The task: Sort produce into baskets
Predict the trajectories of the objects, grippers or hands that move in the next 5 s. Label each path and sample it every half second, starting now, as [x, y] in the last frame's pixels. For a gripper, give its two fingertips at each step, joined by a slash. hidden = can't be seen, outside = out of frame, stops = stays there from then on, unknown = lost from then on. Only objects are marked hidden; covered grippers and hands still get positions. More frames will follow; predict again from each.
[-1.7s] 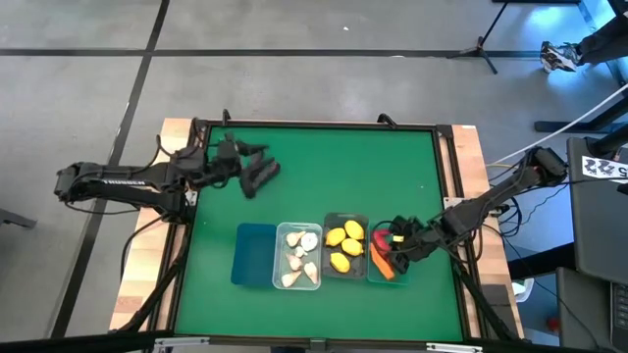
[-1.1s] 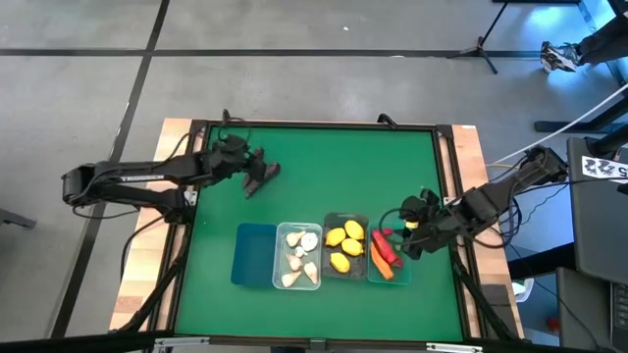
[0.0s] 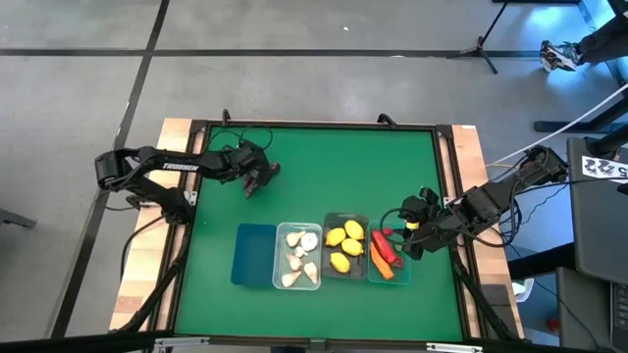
slender purple eggplant: [252, 168] [251, 168] [250, 168] [260, 170] [263, 181] [256, 225] [254, 239] [254, 244] [254, 249] stops
robot's left gripper: [252, 158]/[261, 163] [251, 162]/[260, 168] [253, 164]/[258, 167] [260, 165]/[265, 168] [269, 183]/[271, 188] [260, 235]/[260, 240] [259, 252]/[263, 254] [253, 241]/[260, 243] [251, 246]/[259, 248] stops

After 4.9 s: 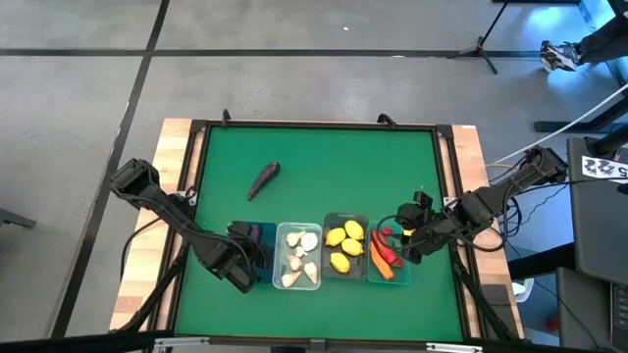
dark purple eggplant: [264, 180] [264, 180] [264, 180] [264, 180] [264, 180] [264, 180] [264, 180] [265, 180] [267, 179] [267, 190] [264, 211]
robot's left gripper: [251, 246]/[258, 248] [252, 248]/[260, 250] [248, 248]/[263, 253] [250, 206]/[263, 215] [256, 171]/[266, 183] [254, 168]/[264, 178] [256, 174]/[265, 184] [256, 181]/[266, 190] [262, 182]/[266, 186] [265, 180]/[270, 184] [261, 210]/[266, 213]

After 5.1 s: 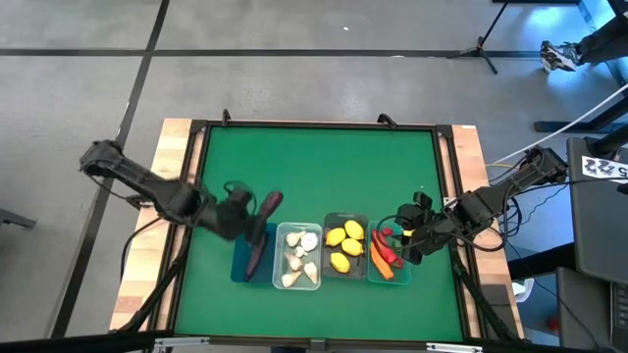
dark purple eggplant: [264, 215] [256, 252] [248, 244] [249, 250] stops
robot's left gripper: [261, 219]/[266, 223] [256, 258]/[263, 260] [247, 251]/[254, 252] [247, 256]/[254, 258] [244, 255]/[253, 257] [241, 253]/[255, 257] [251, 209]/[256, 222] [227, 188]/[222, 209] [211, 200]/[198, 220] [218, 214]/[204, 229] [232, 223]/[221, 239]
robot's right gripper: [392, 237]/[395, 223] [392, 237]/[395, 223] [390, 237]/[393, 224] [389, 238]/[393, 224] [389, 238]/[393, 224] [386, 236]/[389, 222] [394, 230]/[391, 212] [449, 189]/[443, 170] [466, 184]/[458, 168] [450, 191]/[444, 176] [428, 209]/[423, 195]

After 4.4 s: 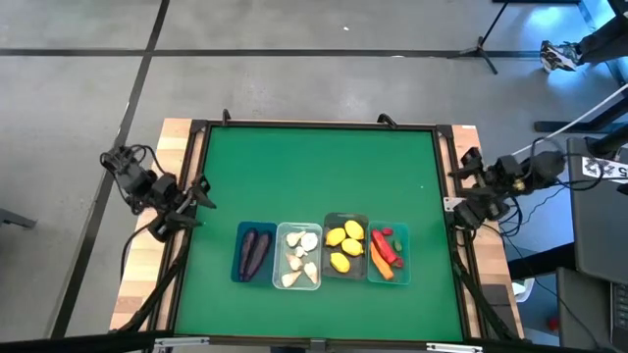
robot's left gripper: [214, 208]/[201, 223] [233, 222]/[221, 237] [236, 228]/[226, 244] stops
robot's right gripper: [456, 189]/[449, 174] [433, 205]/[427, 191] [410, 229]/[405, 214] [405, 235]/[400, 221] stops

